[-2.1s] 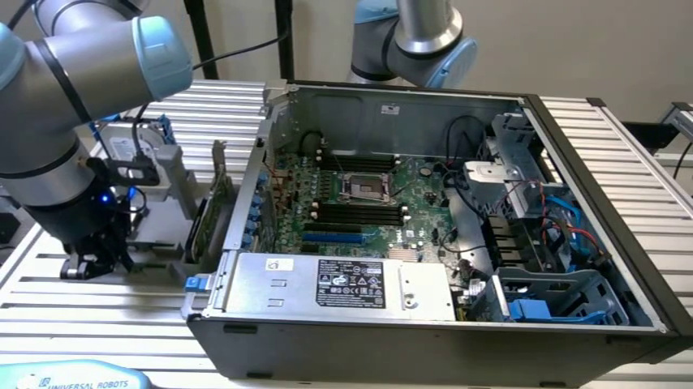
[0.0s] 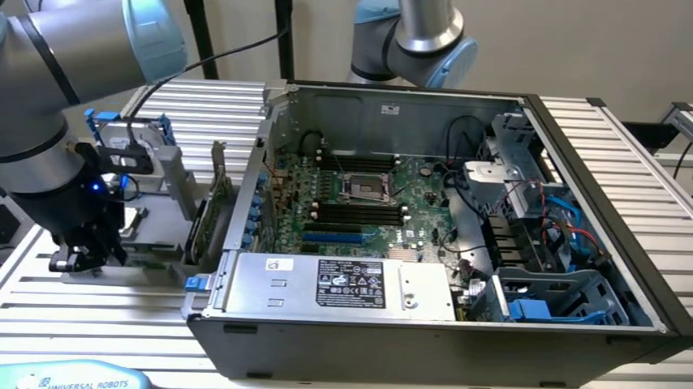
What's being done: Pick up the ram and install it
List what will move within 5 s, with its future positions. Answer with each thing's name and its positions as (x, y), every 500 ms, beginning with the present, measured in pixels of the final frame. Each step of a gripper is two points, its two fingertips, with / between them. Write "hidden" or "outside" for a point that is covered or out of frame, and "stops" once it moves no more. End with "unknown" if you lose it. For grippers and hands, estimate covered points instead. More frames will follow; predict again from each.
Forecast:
green RAM stick: (115, 276) (109, 262) (103, 249) (98, 236) (92, 222) (94, 209) (102, 196) (110, 183) (121, 166) (138, 155) (157, 144)
gripper: (116, 261)/(115, 263) (111, 253)/(110, 255) (105, 243)/(104, 245) (101, 232)/(100, 234) (99, 220)/(97, 222) (100, 207)/(99, 209) (108, 194)/(107, 196) (120, 179)/(119, 182) (134, 164)/(133, 166) (152, 151)/(150, 153) (172, 141)/(171, 143)

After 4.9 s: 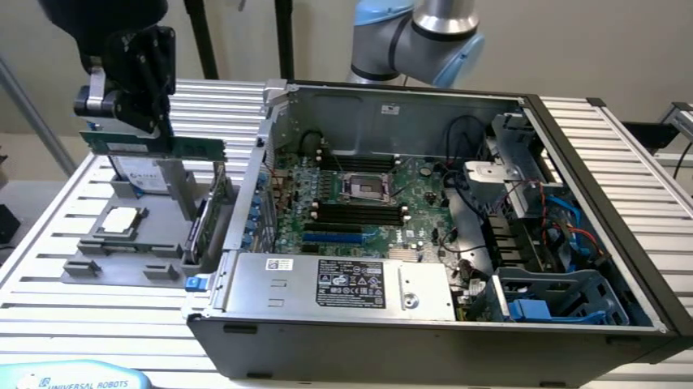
green RAM stick: (153, 146) (175, 138) (198, 133) (221, 131) (245, 130) (269, 130) (292, 129) (316, 129) (338, 128) (349, 124) (357, 121)
gripper: (168, 143)/(166, 145) (189, 135)/(188, 137) (212, 130)/(211, 133) (235, 128)/(235, 130) (259, 127)/(258, 129) (282, 127)/(282, 129) (305, 127)/(305, 130) (328, 128)/(328, 130) (347, 126)/(347, 128) (357, 122)/(357, 125) (364, 119)/(364, 121)

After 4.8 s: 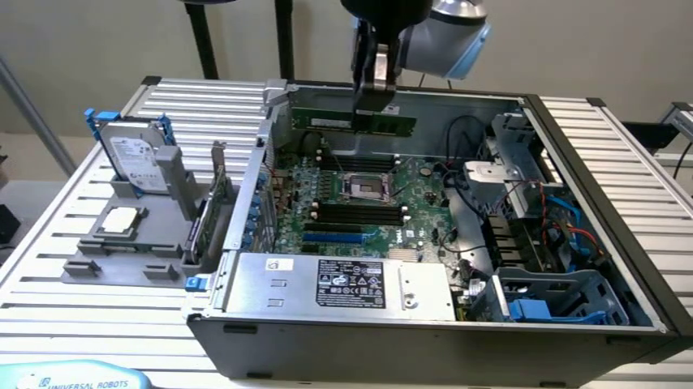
green RAM stick: (354, 122) (362, 119) (370, 117) (378, 119) (382, 121) (382, 121) (382, 122) (382, 125) (381, 130) (379, 135) (376, 140)
gripper: (361, 120)/(361, 122) (368, 117)/(368, 119) (376, 115)/(376, 117) (384, 117)/(384, 119) (387, 120)/(387, 122) (387, 120)/(387, 122) (387, 120)/(387, 122) (388, 123)/(388, 125) (386, 127)/(387, 129) (384, 133)/(384, 135) (381, 139)/(382, 140)

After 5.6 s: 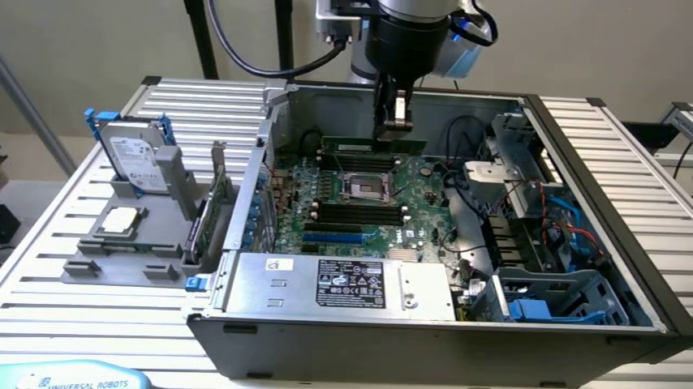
green RAM stick: (374, 146) (371, 151) (370, 155) (368, 159) (366, 163) (366, 167) (365, 171) (364, 176) (362, 180) (362, 184) (362, 189)
gripper: (379, 144)/(379, 146) (377, 149)/(377, 151) (375, 153)/(376, 155) (374, 157)/(374, 159) (373, 161)/(373, 163) (372, 165)/(372, 167) (371, 169)/(371, 171) (370, 173)/(370, 175) (369, 178)/(369, 180) (368, 183)/(368, 184) (368, 188)/(368, 189)

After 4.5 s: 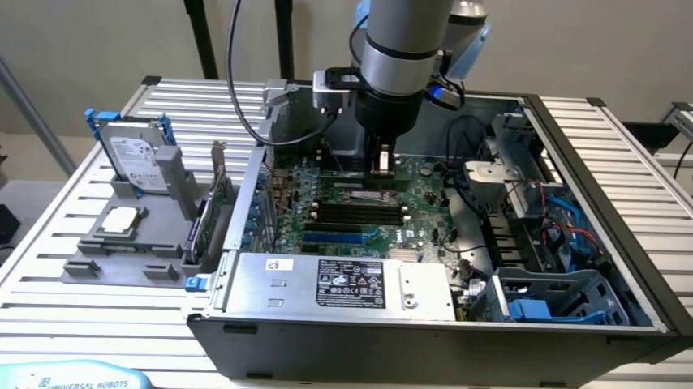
green RAM stick: (362, 184) (362, 189) (362, 194) (362, 199) (361, 203) stops
gripper: (368, 183)/(368, 184) (368, 188)/(368, 189) (367, 193)/(368, 195) (367, 198)/(367, 199) (367, 201)/(367, 203) (367, 205)/(367, 206) stops

